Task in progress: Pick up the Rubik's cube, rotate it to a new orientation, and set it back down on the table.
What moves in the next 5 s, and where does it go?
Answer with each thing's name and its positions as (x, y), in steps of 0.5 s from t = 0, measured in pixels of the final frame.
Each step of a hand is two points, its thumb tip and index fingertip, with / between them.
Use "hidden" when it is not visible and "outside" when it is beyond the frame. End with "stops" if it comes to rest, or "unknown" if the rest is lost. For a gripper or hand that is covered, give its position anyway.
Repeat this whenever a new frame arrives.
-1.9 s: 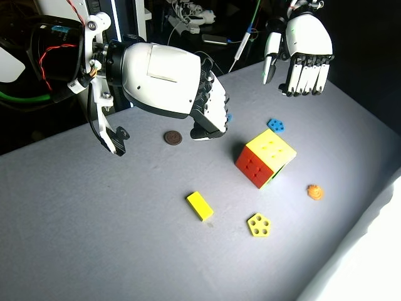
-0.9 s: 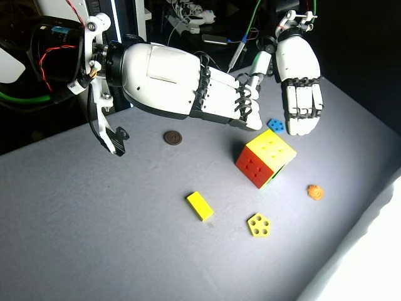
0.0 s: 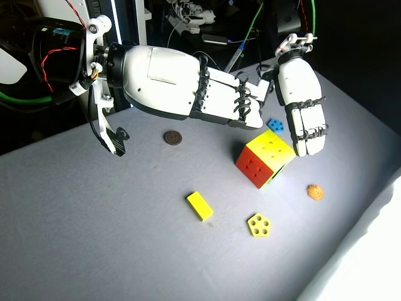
Rubik's cube: (266, 159) (266, 159) (266, 159) (266, 159) (267, 160) (268, 161) (268, 161) (264, 159) (261, 157) (268, 148) (265, 143)
left robot hand: (209, 94)/(259, 93) (209, 94)/(258, 94) (209, 95)/(258, 94) (209, 95)/(259, 94) (209, 96)/(257, 96) (208, 97)/(256, 96) (208, 97)/(255, 97) (206, 99)/(252, 99) (204, 101)/(249, 101) (201, 108)/(245, 113) (202, 110)/(247, 116)
right robot hand: (257, 115)/(301, 155) (255, 125)/(297, 162) (253, 135)/(294, 169) (253, 140)/(292, 175) (255, 142)/(294, 178) (256, 142)/(295, 179) (256, 142)/(296, 179) (253, 139)/(292, 177) (249, 136)/(287, 174) (256, 128)/(298, 166) (253, 120)/(295, 162)

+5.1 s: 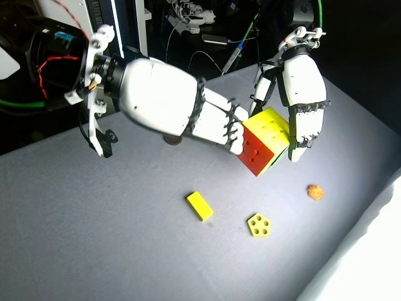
Rubik's cube: (263, 142) (263, 141) (264, 141) (265, 142) (265, 142) (266, 141) (267, 142) (268, 141) (269, 141) (270, 141) (273, 141)
left robot hand: (203, 110)/(247, 117) (211, 109)/(250, 117) (215, 112)/(254, 119) (217, 112)/(259, 118) (218, 114)/(260, 118) (215, 116)/(256, 121) (212, 119)/(249, 124) (209, 122)/(244, 128) (209, 124)/(244, 130) (214, 125)/(249, 130) (217, 127)/(252, 130)
right robot hand: (252, 118)/(294, 161) (252, 118)/(294, 160) (252, 118)/(295, 161) (253, 118)/(297, 161) (254, 119)/(298, 160) (253, 119)/(298, 160) (253, 119)/(298, 161) (254, 120)/(300, 160) (255, 121)/(302, 160) (256, 122)/(303, 160) (258, 122)/(306, 160)

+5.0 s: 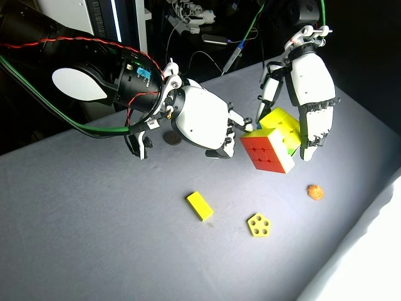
Rubik's cube: (273, 141) (276, 141) (277, 141) (279, 142) (274, 142) (268, 143) (263, 145) (259, 150) (256, 154) stops
left robot hand: (217, 127)/(252, 130) (221, 130)/(254, 132) (221, 134)/(253, 136) (221, 137)/(251, 140) (208, 134)/(239, 147) (192, 129)/(224, 153) (186, 130)/(220, 170) (195, 136)/(235, 184) (201, 133)/(248, 171) (203, 126)/(247, 154) (208, 121)/(249, 143)
right robot hand: (258, 122)/(306, 160) (261, 123)/(310, 159) (262, 123)/(311, 159) (263, 123)/(313, 159) (259, 123)/(307, 160) (255, 123)/(300, 161) (250, 125)/(292, 162) (246, 131)/(286, 167) (243, 136)/(283, 170) (240, 136)/(285, 170) (237, 131)/(289, 165)

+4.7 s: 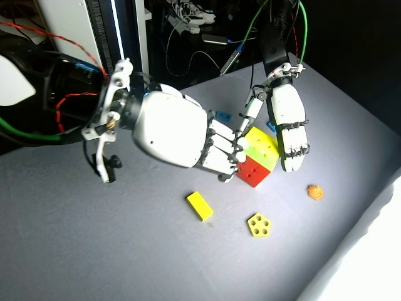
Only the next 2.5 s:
left robot hand: (206, 123)/(246, 145) (209, 120)/(251, 142) (208, 121)/(249, 143) (207, 122)/(247, 144) (207, 123)/(244, 146) (207, 124)/(232, 149)
right robot hand: (237, 136)/(288, 171) (237, 128)/(289, 162) (244, 109)/(299, 146) (251, 93)/(308, 132) (255, 90)/(310, 128) (263, 95)/(302, 128)

